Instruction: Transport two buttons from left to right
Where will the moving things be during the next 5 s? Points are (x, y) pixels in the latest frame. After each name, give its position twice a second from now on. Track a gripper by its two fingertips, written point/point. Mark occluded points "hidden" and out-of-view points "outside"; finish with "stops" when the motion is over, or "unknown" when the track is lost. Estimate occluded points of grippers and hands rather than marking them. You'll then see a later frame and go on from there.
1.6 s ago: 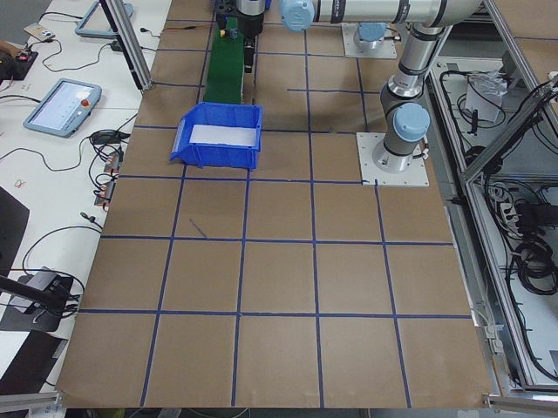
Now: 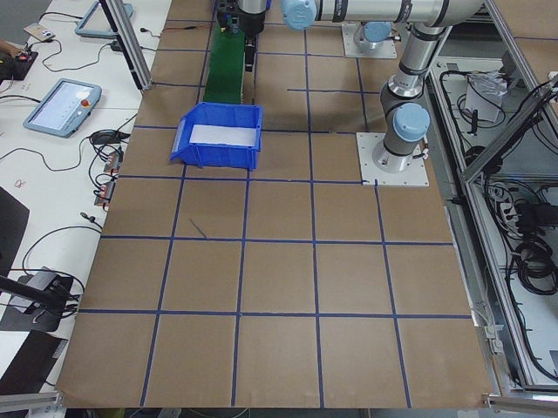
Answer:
robot's right gripper: (235, 25)/(234, 14) (236, 30)/(235, 20) (236, 29)/(236, 23) (235, 4)/(235, 0) outside outside outside outside outside outside outside

